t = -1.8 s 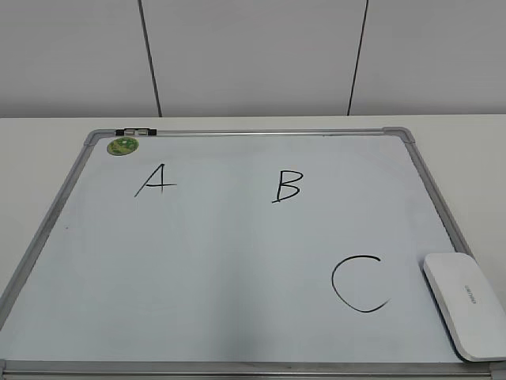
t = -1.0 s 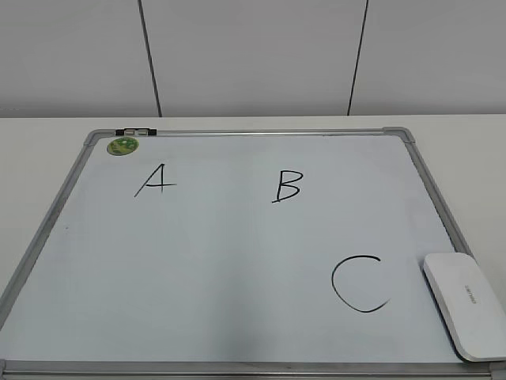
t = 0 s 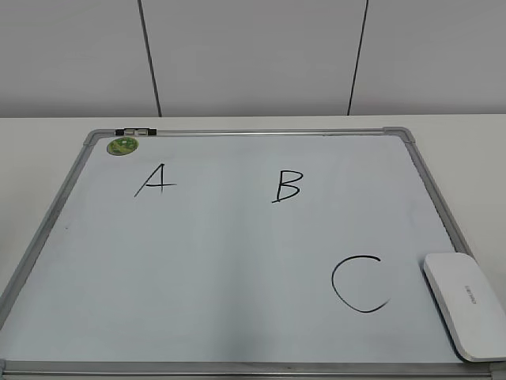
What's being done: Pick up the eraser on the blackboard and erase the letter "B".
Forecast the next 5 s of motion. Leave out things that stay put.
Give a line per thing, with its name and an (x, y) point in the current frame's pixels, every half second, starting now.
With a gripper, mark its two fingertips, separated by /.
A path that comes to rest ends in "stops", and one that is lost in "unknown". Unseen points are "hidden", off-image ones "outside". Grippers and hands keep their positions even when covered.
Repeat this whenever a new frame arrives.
left gripper: outside outside (22, 202)/(2, 203) (36, 210)/(10, 212) (47, 222)/(18, 224) (48, 226)/(23, 228) (48, 227)/(27, 229) (49, 228)/(30, 229) (48, 229)/(41, 230) stops

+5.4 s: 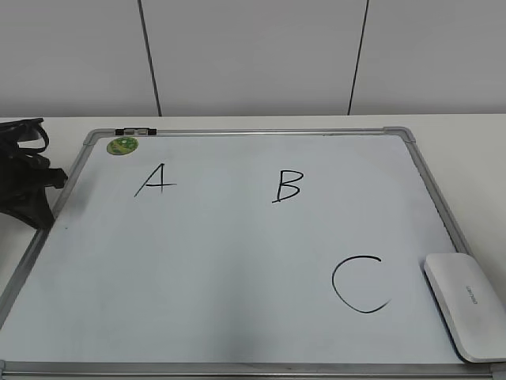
white board eraser: (468, 306) (468, 306) (468, 306) (468, 306) (468, 306) (468, 306) (468, 306) (468, 306) (468, 261) (437, 195) (391, 175)
right gripper: outside (464, 296)/(504, 294) (445, 307)/(504, 304) (439, 305)/(504, 303) (436, 303)/(504, 300) (436, 307)/(504, 304) (437, 309)/(504, 304) (438, 309)/(504, 303) (438, 265)/(504, 256) (407, 199)/(467, 185) (363, 179)/(416, 164)

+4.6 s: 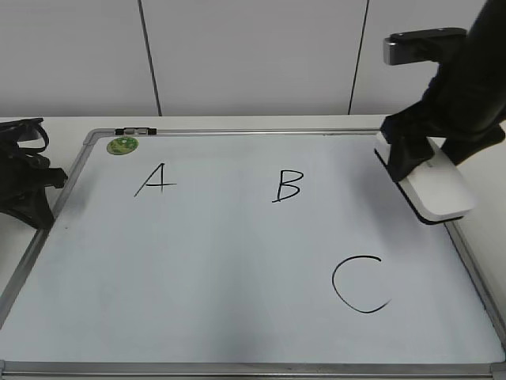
white board eraser: (425, 176) (377, 175) (330, 174) (310, 180) (286, 188) (261, 196) (268, 193) (310, 180) (314, 179) (274, 193) (279, 191)
right gripper: (395, 180)/(452, 164) (351, 178)/(402, 164) (308, 177)/(351, 163) (290, 182)/(330, 168) (266, 192)/(305, 174) (241, 202)/(281, 181) (248, 199)/(287, 178) (290, 183)/(330, 167) (294, 183)/(333, 166) (254, 200)/(292, 177) (259, 196)/(297, 175)

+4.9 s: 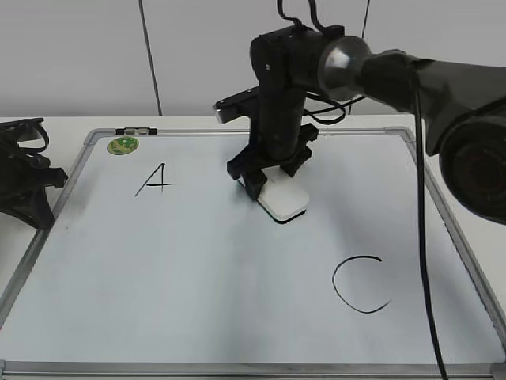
white board eraser: (273, 193) (312, 179) (327, 108) (390, 143) (453, 177) (449, 200) (433, 213) stops
left gripper: (48, 229)/(41, 230) (48, 229)/(41, 230) (48, 229)/(41, 230) (48, 229)/(41, 230) (48, 229)/(41, 230) (48, 229)/(41, 230) (48, 229)/(41, 230) (48, 229)/(41, 230) (52, 230)/(27, 232) outside outside
right gripper: (253, 199)/(291, 177) (292, 184)/(330, 164) (306, 116)/(349, 96) (365, 148)/(414, 132) (424, 180)/(480, 168) (422, 201)/(477, 195) (408, 213)/(460, 209) (404, 211)/(456, 209) (408, 186)/(459, 184) (441, 129)/(487, 128) (464, 92)/(504, 90)

